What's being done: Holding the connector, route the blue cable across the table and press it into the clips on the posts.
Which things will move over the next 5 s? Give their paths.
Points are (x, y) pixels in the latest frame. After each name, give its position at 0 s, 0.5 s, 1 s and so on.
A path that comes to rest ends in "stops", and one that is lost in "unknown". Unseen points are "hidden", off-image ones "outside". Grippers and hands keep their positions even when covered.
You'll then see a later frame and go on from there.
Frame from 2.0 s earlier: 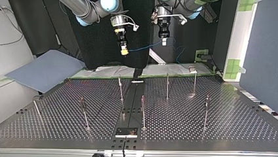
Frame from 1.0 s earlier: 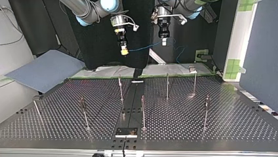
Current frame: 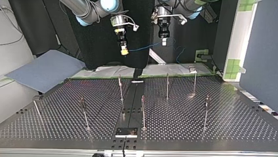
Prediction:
blue cable with connector: (166, 41) (166, 41) (166, 41) (167, 40) (167, 41) (171, 47) (176, 57) (179, 64) (182, 71) (188, 81) (193, 86)
robot's left gripper: (164, 45) (164, 45) (164, 45) (170, 43) (172, 45) (176, 51) (188, 59) (200, 65) (202, 71) (211, 84) (220, 95)
robot's right gripper: (125, 52) (125, 52) (125, 52) (128, 49) (127, 45) (133, 54) (140, 64) (147, 72) (154, 78) (159, 86) (165, 89)

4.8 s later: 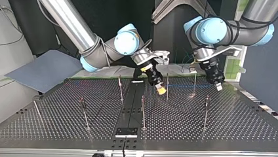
blue cable with connector: (192, 85) (196, 88) (200, 91) (201, 93) (200, 94) (199, 94) (198, 94) stops
robot's left gripper: (220, 90) (222, 95) (223, 100) (226, 106) (230, 109) (227, 113) (224, 108) (221, 99) (212, 85) (206, 84) (199, 96)
robot's right gripper: (162, 88) (170, 92) (173, 107) (174, 107) (171, 106) (166, 108) (164, 107) (162, 105) (161, 105) stops

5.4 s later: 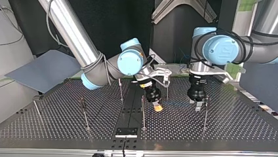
blue cable with connector: (195, 94) (195, 95) (195, 96) (195, 95) (196, 94) (196, 92) (196, 90) (193, 84) (191, 75) stops
robot's left gripper: (195, 107) (192, 113) (195, 112) (195, 111) (198, 108) (199, 105) (196, 97) (189, 85) (182, 71) (176, 67) (177, 76)
robot's right gripper: (159, 105) (158, 105) (157, 106) (157, 105) (158, 104) (159, 103) (159, 98) (157, 87) (155, 78) (150, 72) (150, 77)

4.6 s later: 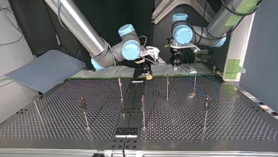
blue cable with connector: (189, 74) (189, 75) (189, 76) (189, 80) (188, 82) (187, 82) (186, 81) (186, 80) stops
robot's left gripper: (175, 70) (177, 77) (175, 75) (178, 82) (182, 91) (183, 89) (179, 82) (174, 75) (160, 74) (154, 80) (155, 83)
robot's right gripper: (149, 74) (150, 78) (149, 77) (146, 79) (141, 85) (140, 86) (138, 83) (138, 82) (135, 84) stops

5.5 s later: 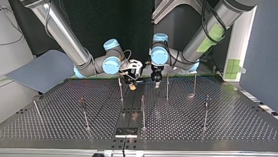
blue cable with connector: (185, 78) (184, 78) (182, 79) (179, 79) (175, 81) (171, 85) (169, 88) (167, 92) (165, 94) (164, 94) (163, 92)
robot's left gripper: (156, 85) (155, 84) (156, 87) (157, 90) (159, 92) (159, 96) (156, 101) (157, 107) (163, 120) (161, 115) (156, 104)
robot's right gripper: (134, 85) (134, 85) (133, 88) (130, 94) (122, 98) (111, 100) (115, 98) (112, 99) (104, 103) (100, 104) (101, 104)

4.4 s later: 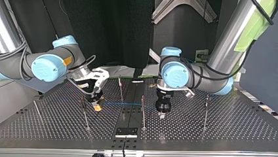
robot's left gripper: (161, 116) (157, 107) (153, 96) (144, 95) (124, 85) (126, 94) (123, 103) (122, 96) (126, 99) (122, 107) (121, 110)
robot's right gripper: (100, 104) (100, 104) (101, 104) (101, 104) (100, 104) (96, 107) (95, 108) stops

